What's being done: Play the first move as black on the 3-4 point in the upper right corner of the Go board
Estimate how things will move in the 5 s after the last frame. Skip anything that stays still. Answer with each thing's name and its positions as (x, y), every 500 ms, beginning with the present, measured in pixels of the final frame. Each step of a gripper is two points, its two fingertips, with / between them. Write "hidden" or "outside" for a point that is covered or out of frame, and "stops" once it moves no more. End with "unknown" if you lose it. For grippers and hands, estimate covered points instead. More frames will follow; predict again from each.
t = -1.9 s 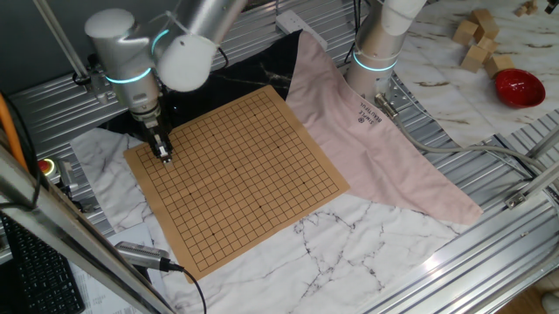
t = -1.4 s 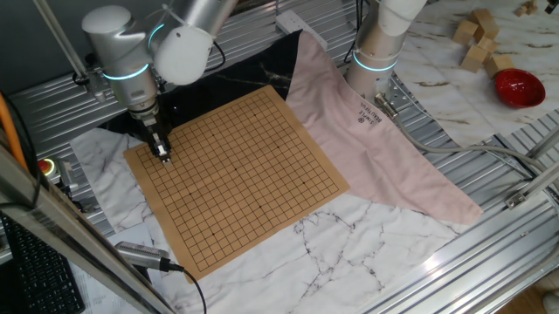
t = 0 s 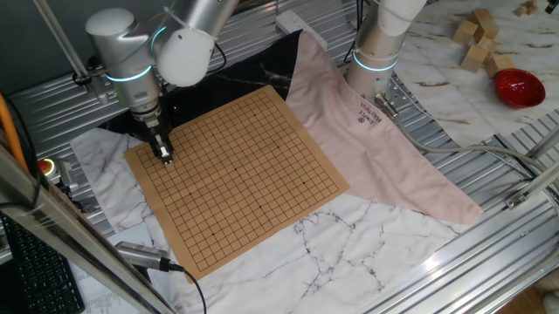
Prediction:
gripper: (171, 167)/(170, 166) (172, 168)/(172, 167) (173, 168)/(173, 167) (173, 168)/(171, 164) (172, 162)/(170, 158) (166, 158)/(164, 154) (158, 151)/(158, 151) (154, 147)/(154, 147) (156, 142)/(156, 142) stops

